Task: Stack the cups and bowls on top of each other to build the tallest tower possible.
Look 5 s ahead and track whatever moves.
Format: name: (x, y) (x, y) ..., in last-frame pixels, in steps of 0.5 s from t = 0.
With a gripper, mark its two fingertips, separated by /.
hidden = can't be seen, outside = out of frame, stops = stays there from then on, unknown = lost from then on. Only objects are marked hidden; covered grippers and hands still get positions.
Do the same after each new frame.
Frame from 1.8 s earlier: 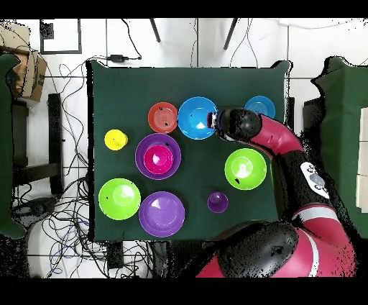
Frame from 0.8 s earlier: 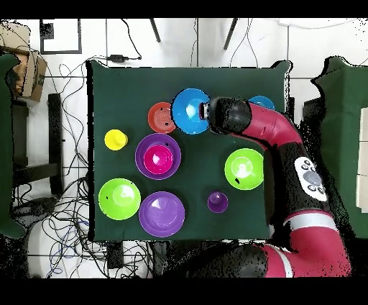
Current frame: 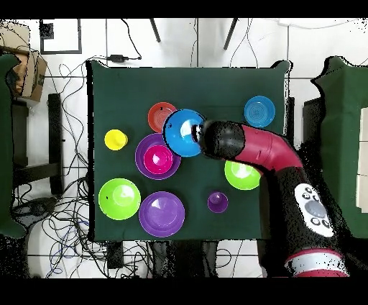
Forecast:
large blue bowl: (186, 133) (179, 153) (163, 166) (155, 164) (157, 157) (159, 148) (157, 147) (152, 147) (154, 146) (160, 148) (154, 158)
gripper: (209, 126)/(209, 126) (201, 148)/(201, 148) (184, 163)/(184, 163) (176, 161)/(176, 161) (180, 155)/(180, 155) (181, 144)/(181, 144) (177, 143)/(177, 143) (173, 142)/(173, 142) (175, 141)/(175, 141) (180, 143)/(180, 143) (176, 154)/(176, 154)

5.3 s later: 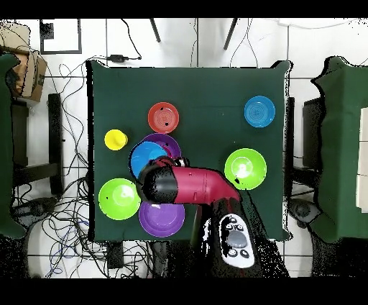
large blue bowl: (151, 164) (147, 167) (147, 167) (147, 167) (147, 167) (149, 166) (156, 167) (161, 169) (161, 170) (161, 170) (160, 167)
gripper: (171, 160)/(171, 160) (168, 165)/(168, 165) (168, 165)/(168, 165) (168, 165)/(168, 165) (168, 165)/(168, 165) (162, 165)/(174, 165) (163, 165)/(175, 165) (163, 165)/(175, 165) (163, 165)/(175, 165) (163, 165)/(175, 165) (173, 162)/(176, 162)

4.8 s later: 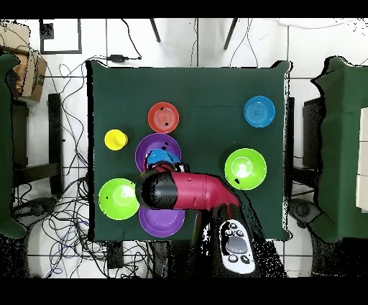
large blue bowl: (162, 170) (156, 163) (157, 162) (154, 161) (147, 158) (146, 157) (147, 156) (146, 157) (144, 161) (143, 164) (142, 166)
gripper: (164, 165)/(176, 165) (174, 162)/(174, 162) (173, 163)/(173, 163) (171, 163)/(171, 163) (165, 160)/(165, 160) (162, 156)/(162, 156) (164, 156)/(164, 156) (164, 157)/(164, 157) (162, 158)/(162, 158) (159, 164)/(159, 164) (159, 167)/(159, 167)

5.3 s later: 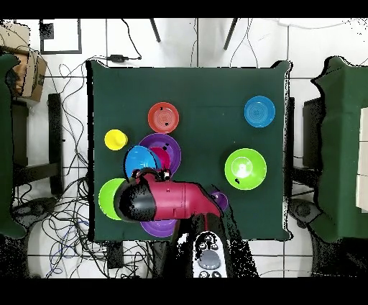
large blue bowl: (142, 167) (144, 163) (146, 161) (150, 161) (156, 161) (153, 162) stops
gripper: (158, 169)/(158, 169) (152, 169)/(164, 169) (151, 168)/(164, 168) (151, 167)/(163, 167) (151, 166)/(163, 166) (158, 161)/(171, 162) (183, 146)/(195, 149) (203, 137)/(215, 141) (215, 131)/(227, 135) (215, 135)/(226, 138) (207, 141)/(217, 143)

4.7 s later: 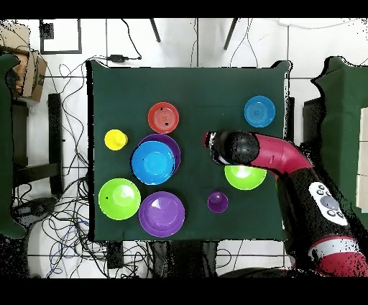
gripper: (211, 138)/(222, 140) (205, 142)/(215, 143) (204, 140)/(215, 141) (213, 132)/(225, 134) (215, 130)/(226, 132) (215, 130)/(226, 132) (229, 134)/(240, 136) (233, 137)/(244, 139) (227, 132)/(239, 134) (217, 110)/(228, 111) (218, 97)/(229, 97)

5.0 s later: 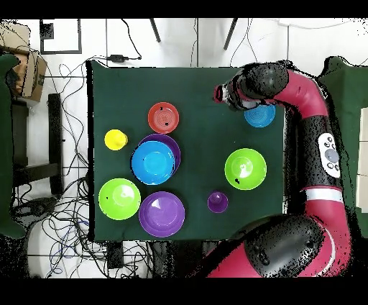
gripper: (217, 98)/(228, 98) (230, 91)/(241, 90) (249, 80)/(261, 79) (260, 76)/(273, 75) (261, 86)/(273, 86) (253, 93)/(264, 92) (249, 95)/(260, 94) (242, 100)/(253, 99) (236, 104)/(247, 102) (237, 99)/(248, 97) (236, 99)/(247, 97)

